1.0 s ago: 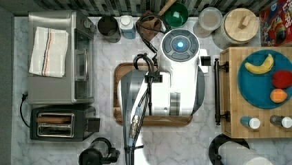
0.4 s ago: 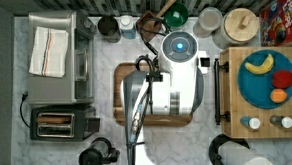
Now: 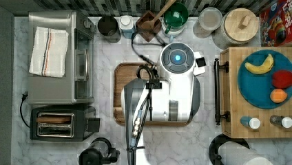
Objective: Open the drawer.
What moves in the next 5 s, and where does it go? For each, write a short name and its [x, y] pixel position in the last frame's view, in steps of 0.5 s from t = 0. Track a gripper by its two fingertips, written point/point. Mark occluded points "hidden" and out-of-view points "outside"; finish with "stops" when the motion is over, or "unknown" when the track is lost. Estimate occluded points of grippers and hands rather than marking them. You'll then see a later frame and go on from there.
gripper: [182, 84]/[162, 73] [190, 79]/[169, 77] [212, 81]/[190, 82] [232, 84]/[211, 83] [240, 86]/[218, 84] [232, 87]/[211, 86] [221, 89]/[201, 88] [224, 86]/[204, 84] [227, 83]/[207, 82] [223, 88]/[204, 87] [223, 90]/[204, 88]

